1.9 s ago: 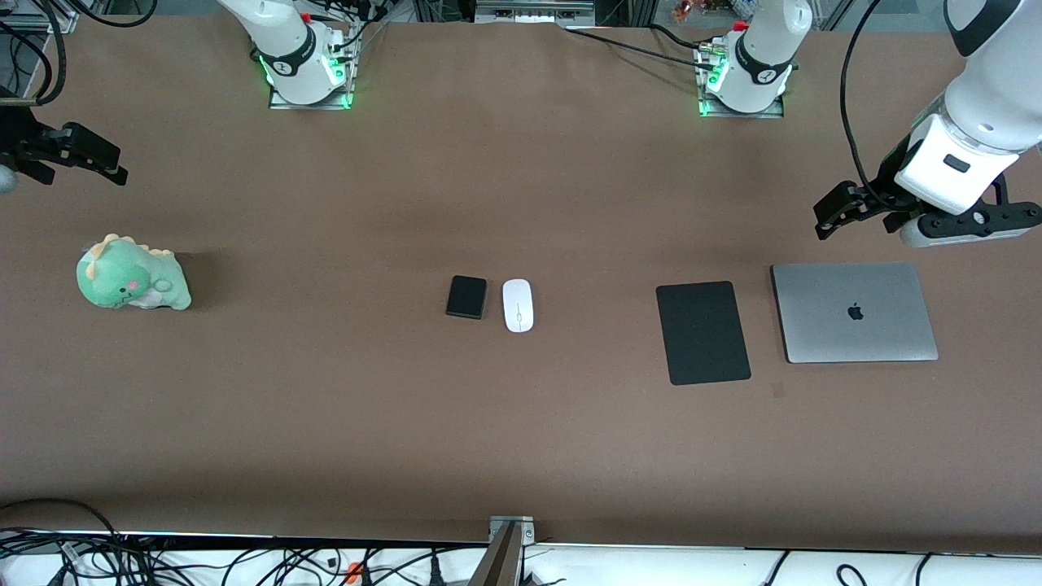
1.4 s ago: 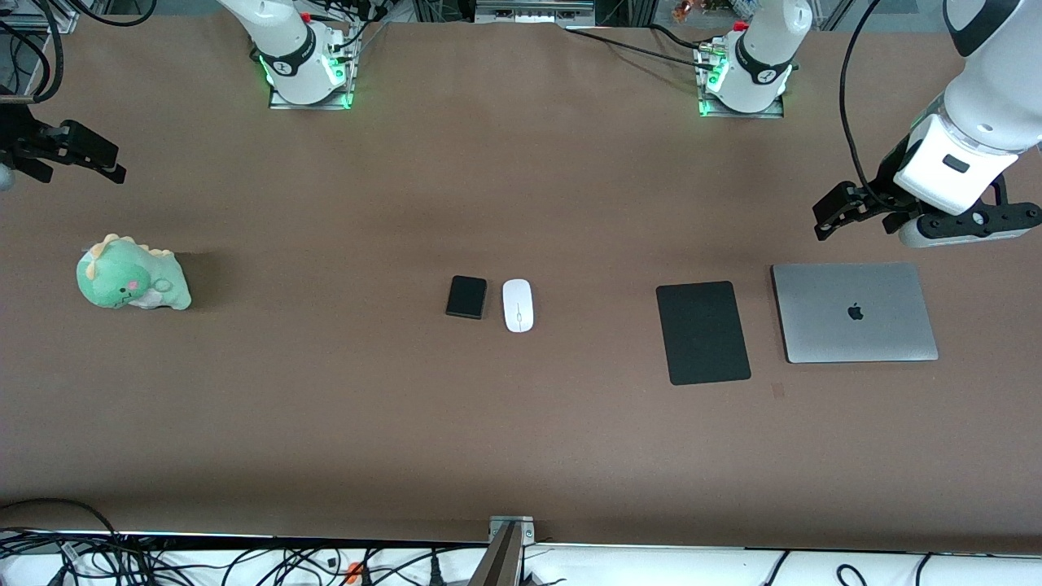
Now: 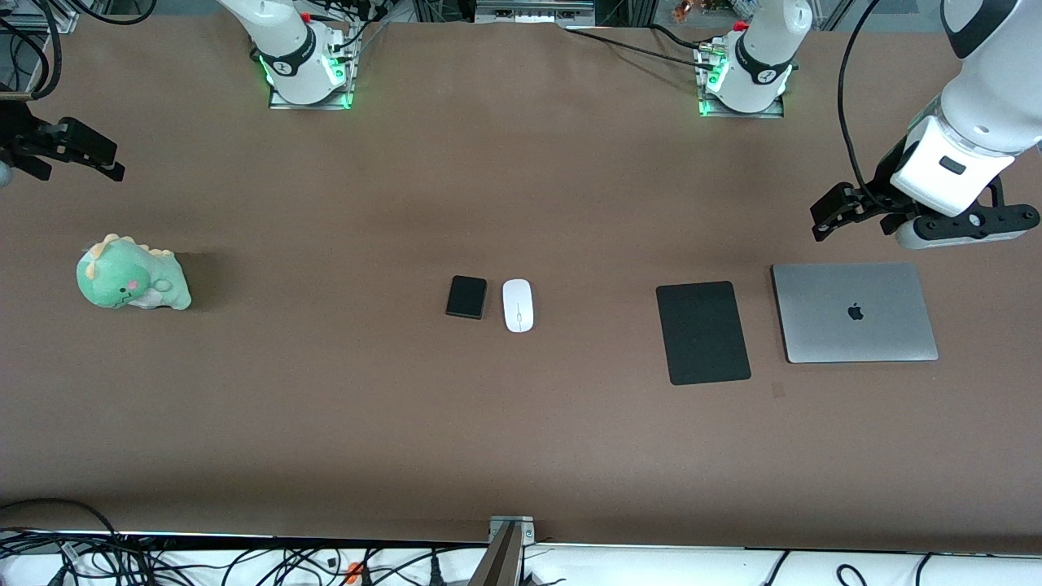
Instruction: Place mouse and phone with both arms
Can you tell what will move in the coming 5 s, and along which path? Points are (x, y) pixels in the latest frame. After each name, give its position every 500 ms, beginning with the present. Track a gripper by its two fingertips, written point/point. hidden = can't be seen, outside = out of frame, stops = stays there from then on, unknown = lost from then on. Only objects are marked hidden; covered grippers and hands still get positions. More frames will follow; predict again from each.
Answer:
robot's left gripper: (818, 234)/(880, 228) (817, 234)/(880, 228) (788, 238)/(850, 234) (781, 254)/(839, 249) (718, 268)/(771, 263) (614, 283)/(663, 279) (538, 298)/(583, 291) (505, 294)/(548, 290) (498, 291)/(539, 289) stops

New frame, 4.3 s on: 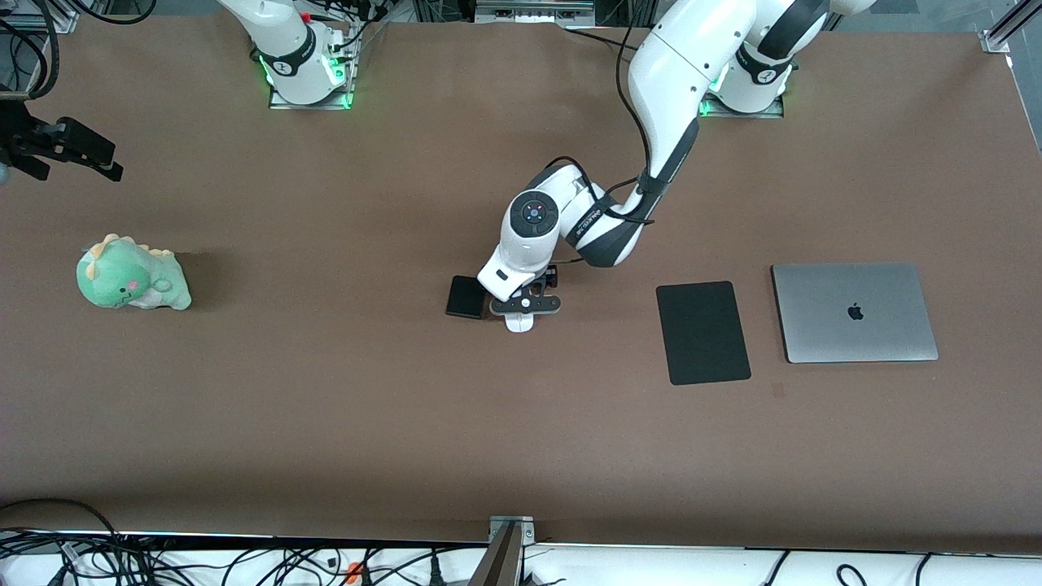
white computer mouse: (518, 304) (519, 305) (523, 308) (550, 322) (638, 334) (710, 324) stops
robot's left gripper: (495, 289)/(536, 288) (497, 294)/(538, 293) (507, 301)/(535, 301) (535, 315)/(564, 313) (638, 327)/(668, 326) (690, 312)/(719, 311) (694, 324)/(723, 323) (699, 332)/(743, 329) (755, 300)/(808, 294) (846, 243)/(909, 237) (866, 237)/(932, 231)
robot's right gripper: (49, 174)/(117, 176) (49, 174)/(117, 176) (49, 174)/(117, 175) (49, 174)/(117, 175) (51, 174)/(118, 176) (84, 175)/(148, 176) (165, 209)/(223, 210) (273, 262)/(324, 265) (372, 279)/(417, 289) (421, 287)/(462, 300) (446, 301)/(487, 310)

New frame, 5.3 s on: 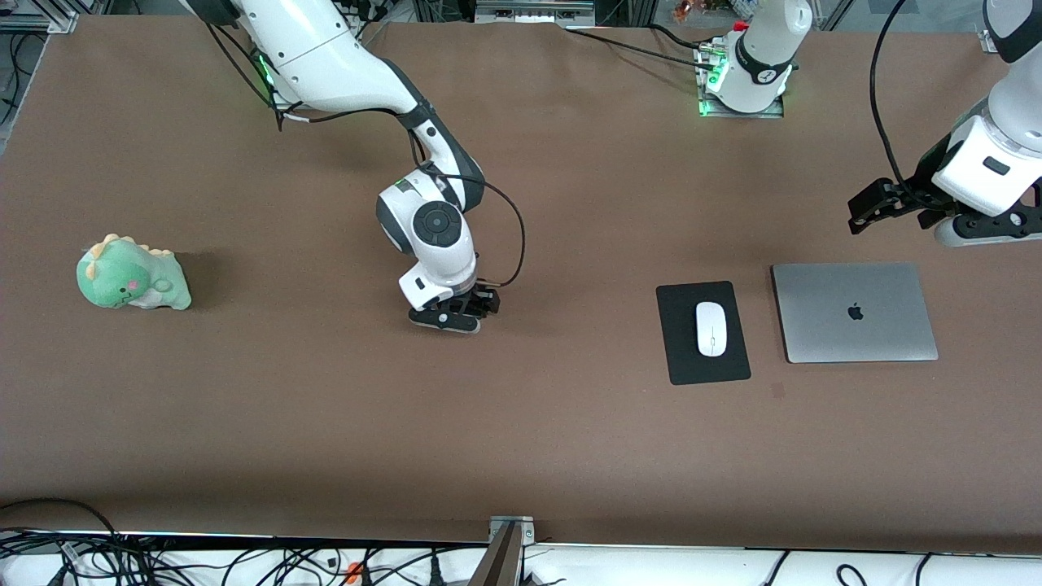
small black phone: (466, 296) (466, 296) (459, 297) (448, 298) (391, 302) (302, 298) (249, 290) (234, 290) stops
robot's right gripper: (442, 306)/(482, 314) (441, 307)/(482, 312) (445, 306)/(479, 310) (433, 303)/(468, 307) (371, 317)/(407, 314) (276, 320)/(313, 313) (233, 303)/(268, 299) (215, 304)/(250, 300) (212, 302)/(254, 296) (190, 291)/(235, 283) (165, 249)/(217, 243)

